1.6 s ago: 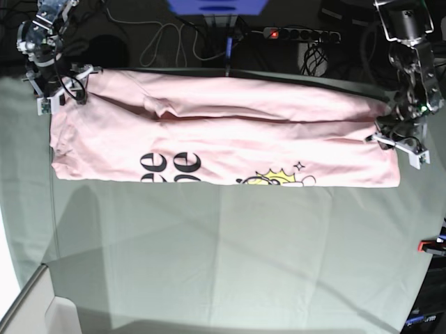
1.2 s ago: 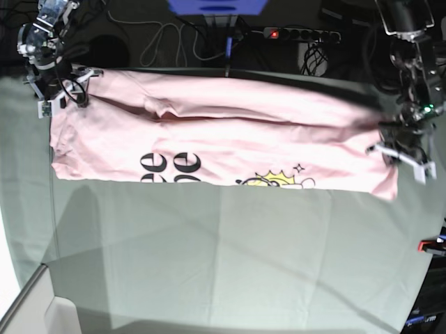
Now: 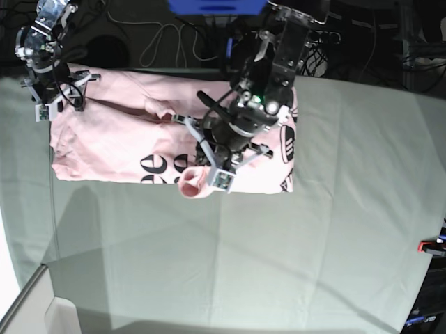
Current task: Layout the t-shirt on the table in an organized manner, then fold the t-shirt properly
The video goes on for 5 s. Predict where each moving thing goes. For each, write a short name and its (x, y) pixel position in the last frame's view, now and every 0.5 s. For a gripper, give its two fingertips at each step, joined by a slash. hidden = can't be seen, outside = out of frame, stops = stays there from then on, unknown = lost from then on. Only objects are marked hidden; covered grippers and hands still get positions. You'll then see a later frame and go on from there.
pink printed t-shirt: (172, 132) (172, 132) (172, 132) (172, 132) (172, 132) (172, 132) (172, 132) (172, 132) (174, 133) (178, 134) (207, 139)
robot's left gripper: (204, 159)/(201, 157) (204, 153)/(200, 152) (200, 166)/(178, 155) (244, 139)/(244, 139) (163, 103)/(163, 103) (249, 134)/(248, 134) (264, 141)/(264, 141) (264, 142)/(264, 142) (268, 144)/(267, 144) (337, 177)/(337, 177) (389, 165)/(389, 165)
robot's right gripper: (81, 106)/(63, 106) (81, 104)/(63, 105) (82, 105)/(63, 105) (81, 106)/(63, 106) (46, 118)/(29, 114) (67, 130)/(43, 127) (62, 137)/(38, 134) (72, 133)/(50, 129) (69, 132)/(67, 131) (69, 151)/(67, 151) (165, 152)/(163, 153)

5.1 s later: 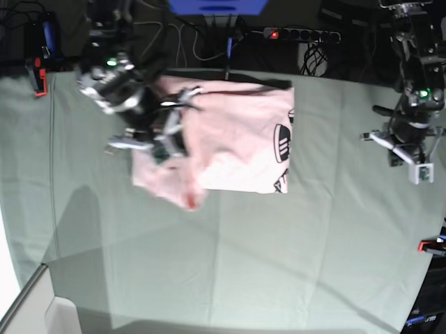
pink printed t-shirt: (214, 140) (221, 139) (227, 137) (229, 137) (229, 137) (229, 135) (229, 134) (229, 134) (228, 135) (224, 144) (178, 158)
robot's left gripper: (395, 160)/(395, 160) (421, 131)/(421, 131) (416, 123)/(416, 123) (416, 125)/(416, 125) (418, 136)/(418, 136) (418, 134)/(418, 134) (398, 138)/(392, 140) (313, 138)/(276, 141) (287, 134)/(269, 137) (264, 163)/(261, 162) (181, 205)/(180, 201)
robot's right gripper: (191, 154)/(189, 155) (259, 147)/(257, 149) (264, 161)/(262, 164) (251, 184)/(231, 203) (212, 149)/(211, 150) (254, 121)/(253, 122) (212, 149)/(194, 165) (132, 158)/(111, 167) (128, 158)/(108, 166) (98, 162)/(77, 169) (57, 149)/(36, 151)

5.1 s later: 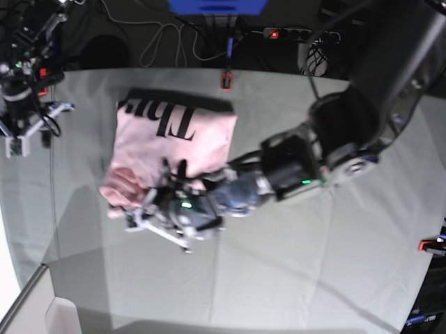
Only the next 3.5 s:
pink printed t-shirt: (169, 161) (172, 163) (174, 166) stops
robot's left gripper: (163, 203)/(162, 199) (170, 207)/(169, 204) (178, 208)/(178, 204) (180, 284)/(174, 245) (336, 319)/(329, 316) (419, 141)/(419, 141) (388, 8)/(387, 8) (313, 4)/(313, 4)
robot's right gripper: (46, 142)/(26, 143) (39, 132)/(19, 132) (36, 137)/(17, 137) (41, 131)/(21, 130) (15, 92)/(11, 92) (11, 42)/(10, 41) (67, 8)/(66, 8) (132, 2)/(131, 2)

